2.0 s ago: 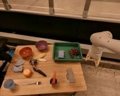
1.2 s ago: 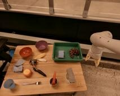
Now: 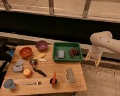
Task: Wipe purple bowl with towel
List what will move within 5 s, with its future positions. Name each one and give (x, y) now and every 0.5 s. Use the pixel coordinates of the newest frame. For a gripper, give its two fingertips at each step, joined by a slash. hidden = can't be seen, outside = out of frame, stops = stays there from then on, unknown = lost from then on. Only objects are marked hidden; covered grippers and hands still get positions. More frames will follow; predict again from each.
robot's right gripper: (88, 60)/(99, 66) (85, 59)/(97, 65) (72, 56)/(83, 61) (72, 56)/(83, 61) (66, 52)/(77, 56) (55, 49)/(66, 53) (55, 48)/(66, 52) (44, 46)/(55, 48) (45, 46)/(56, 48) (41, 48)/(52, 49) (27, 50)/(39, 49)

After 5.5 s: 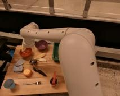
gray-blue towel: (19, 66) (19, 66) (19, 66) (19, 66) (19, 66) (19, 66) (19, 66) (19, 66) (19, 66) (20, 64) (22, 60)
robot's right gripper: (24, 50)/(36, 50) (19, 55)/(31, 54) (9, 63)/(22, 60) (9, 62)/(22, 60) (12, 64)/(24, 63) (15, 64)/(27, 64) (12, 66)/(24, 65) (8, 69)/(20, 67) (12, 69)/(21, 67) (17, 68)/(18, 68) (17, 64)/(18, 64)

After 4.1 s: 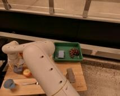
gray-blue towel: (19, 66) (20, 63) (22, 59) (25, 55) (37, 46) (35, 47) (40, 44) (43, 43) (44, 44) (43, 45) (43, 45)
robot's right gripper: (13, 69)/(20, 67) (17, 68)/(18, 68) (18, 62)/(18, 62) (26, 51)/(27, 51) (35, 43)/(36, 43) (35, 43)/(36, 44) (39, 40)/(40, 40) (44, 39)/(45, 39) (44, 40)/(45, 40) (44, 40)/(45, 40) (45, 41)/(46, 41)

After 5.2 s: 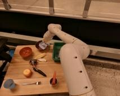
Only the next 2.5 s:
gray-blue towel: (43, 45) (43, 46) (43, 46) (43, 45) (42, 45) (40, 46)
robot's right gripper: (45, 42)/(46, 42) (44, 43)/(45, 43) (43, 45)/(44, 45) (46, 41)/(47, 41) (44, 40)/(44, 40) (39, 43)/(40, 43)

